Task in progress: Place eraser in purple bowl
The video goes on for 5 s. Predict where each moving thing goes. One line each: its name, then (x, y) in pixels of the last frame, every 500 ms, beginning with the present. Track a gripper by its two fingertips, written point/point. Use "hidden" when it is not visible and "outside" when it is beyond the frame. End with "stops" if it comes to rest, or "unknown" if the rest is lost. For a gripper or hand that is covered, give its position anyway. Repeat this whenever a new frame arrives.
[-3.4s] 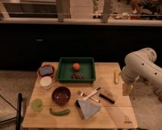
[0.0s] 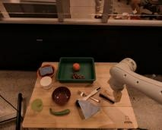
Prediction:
robot's right gripper: (116, 100)/(109, 83) (116, 101)/(108, 84) (115, 101)/(107, 85) (116, 101)/(107, 85) (117, 101)/(108, 86) (117, 102)/(108, 86) (118, 102)/(108, 87) (116, 102)/(108, 86) (114, 102)/(109, 86) (111, 101)/(110, 85) (108, 101)/(108, 85)

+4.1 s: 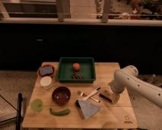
wooden eraser with black felt: (108, 96) (108, 96) (108, 96) (108, 96) (108, 96) (108, 96) (105, 96) (103, 96) (101, 96) (99, 95) (97, 95)
robot's right gripper: (113, 101)/(109, 85) (110, 101)/(110, 85) (108, 101)/(108, 85) (107, 101)/(108, 85) (108, 101)/(110, 86) (108, 99)/(109, 88) (108, 96)/(108, 93) (109, 94)/(109, 93) (108, 91)/(108, 91) (108, 89)/(108, 88) (104, 89)/(104, 88)

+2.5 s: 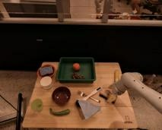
wooden eraser with black felt: (108, 96) (105, 96) (103, 96) (101, 96) (99, 95) (97, 95) (95, 95) (92, 95) (90, 95) (88, 95) (85, 96)
robot's right gripper: (108, 99)/(109, 88) (108, 96)/(108, 93) (109, 94)/(109, 93) (108, 91)/(108, 91) (108, 89)/(108, 88) (104, 89)/(104, 88) (100, 90)/(100, 89) (96, 92)/(95, 91) (92, 93)/(91, 92) (89, 94)/(88, 93) (86, 95)/(86, 94)

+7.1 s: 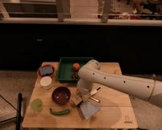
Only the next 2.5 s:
wooden eraser with black felt: (79, 100) (77, 99) (75, 98) (71, 98) (68, 97) (64, 97)
robot's right gripper: (81, 97)/(80, 96) (79, 96)/(78, 95) (76, 96)/(75, 95) (73, 95)/(72, 94) (69, 95)/(68, 94) (66, 94)/(65, 94)

